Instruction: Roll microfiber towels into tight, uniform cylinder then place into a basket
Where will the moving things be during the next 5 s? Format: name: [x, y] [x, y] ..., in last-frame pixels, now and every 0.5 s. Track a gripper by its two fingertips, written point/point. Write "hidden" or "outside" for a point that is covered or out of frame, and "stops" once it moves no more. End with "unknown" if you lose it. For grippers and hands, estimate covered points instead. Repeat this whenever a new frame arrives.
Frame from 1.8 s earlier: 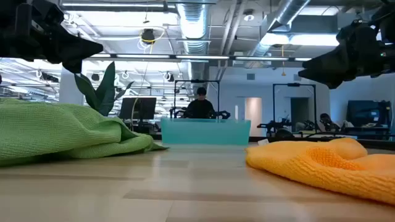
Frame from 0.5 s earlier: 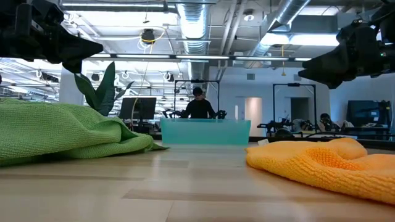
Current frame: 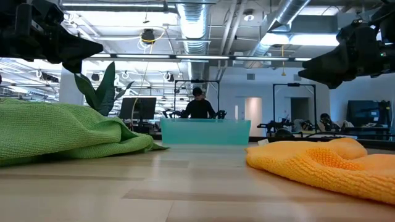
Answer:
robot's right gripper: [303, 65]/[299, 74] [303, 65]/[299, 74] [303, 65]/[299, 74] [303, 65]/[299, 74] [303, 65]/[299, 74] [303, 65]/[299, 74] [303, 65]/[299, 74] [303, 65]/[299, 74] [303, 65]/[299, 74] [302, 59]/[299, 73] [303, 48]/[298, 66]

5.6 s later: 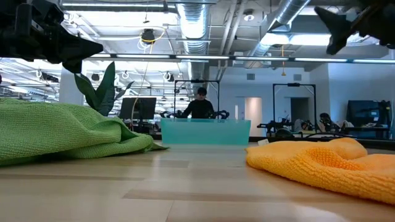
orange microfiber towel: [333, 168] [333, 168] [333, 168] [333, 168] [333, 168] [333, 168] [332, 168] [329, 168] [326, 168] [319, 165] [296, 156]
robot's right gripper: outside/[316, 7] outside outside/[272, 12] [257, 43]/[256, 52] [251, 72]/[250, 74] [253, 119]/[249, 116] [254, 145]/[250, 139] [243, 156]/[241, 152] [243, 155]/[244, 154] [240, 142]/[240, 142] [213, 101]/[213, 101]

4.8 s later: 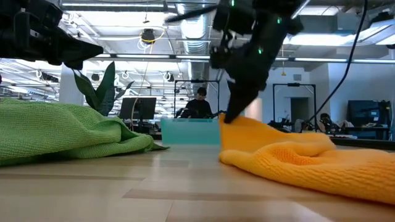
orange microfiber towel: [312, 162] [272, 148] [241, 141] [222, 135] [217, 132] [213, 131] [210, 130] [207, 129] [209, 123] [213, 113] [213, 108]
robot's left gripper: [104, 51]/[104, 51] [104, 52]/[100, 46] [107, 47]/[103, 40] [117, 46]/[114, 38] [133, 47]/[131, 41] [152, 55]/[150, 49] [165, 61]/[164, 53] [183, 78]/[183, 71] [188, 79]/[186, 71] [177, 80]/[169, 69] [167, 55]/[154, 41]
robot's right gripper: [225, 121]/[226, 121] [193, 69]/[193, 69] [187, 55]/[187, 55] [185, 53]/[185, 53] [178, 44]/[178, 44] [177, 44]/[177, 44] [175, 42]/[175, 42] [174, 41]/[175, 41] [193, 22]/[193, 22] [205, 3]/[205, 3] [220, 2]/[221, 2]

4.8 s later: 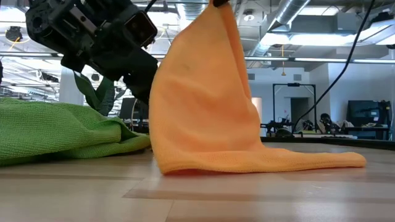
orange microfiber towel: [214, 109] [213, 107] [213, 107] [213, 108] [212, 108] [212, 108] [212, 108] [210, 105] [208, 102] [206, 96] [201, 91]
robot's left gripper: [171, 75]/[161, 62] [158, 24]/[144, 8] [178, 51]/[174, 43] [179, 49]/[176, 43] [166, 47]/[164, 43] [178, 56]/[177, 51] [177, 66]/[176, 62] [160, 81]/[154, 74] [156, 92]/[148, 84] [144, 63]/[128, 49] [152, 66]/[139, 55]
robot's right gripper: [216, 5]/[217, 5] [221, 2]/[222, 2] [220, 4]/[221, 3] [219, 5]/[219, 4] [216, 5]/[216, 4] [216, 4]/[216, 4] [216, 4]/[216, 4] [216, 7]/[216, 7] outside outside outside

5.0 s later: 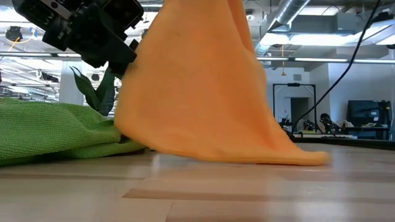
orange microfiber towel: [201, 91] [204, 93] [210, 95] [220, 94] [223, 80] [233, 57] [244, 57] [250, 68] [245, 73] [255, 95] [269, 99]
robot's left gripper: [152, 66]/[139, 55] [143, 76]/[128, 65] [158, 87]/[154, 83] [168, 83]/[168, 83] [157, 37]/[157, 37] outside outside [187, 16]/[187, 16] [183, 24]/[183, 24] [145, 41]/[145, 41] [139, 34]/[139, 34]
robot's right gripper: outside outside outside outside outside outside outside outside [293, 8]/[293, 7] [365, 66]/[365, 66] outside

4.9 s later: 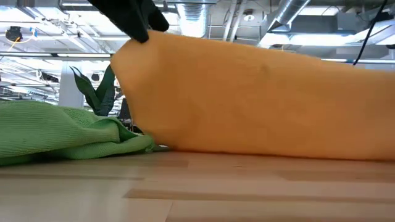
orange microfiber towel: [267, 102] [279, 84] [262, 71] [258, 95] [255, 120] [265, 111] [271, 103] [270, 100] [259, 87] [262, 85] [275, 97]
robot's left gripper: [141, 37]/[141, 37] [150, 8]/[150, 8] outside [76, 51]/[76, 51] [67, 83]/[67, 83] [140, 54]/[140, 54] [157, 32]/[157, 32] [169, 50]/[169, 50] [183, 32]/[183, 32] [194, 35]/[194, 35] [174, 64]/[174, 64]
robot's right gripper: outside outside outside outside outside outside [356, 29]/[356, 29] [333, 27]/[333, 27] [322, 24]/[322, 24] [329, 23]/[329, 23] [371, 62]/[371, 62]

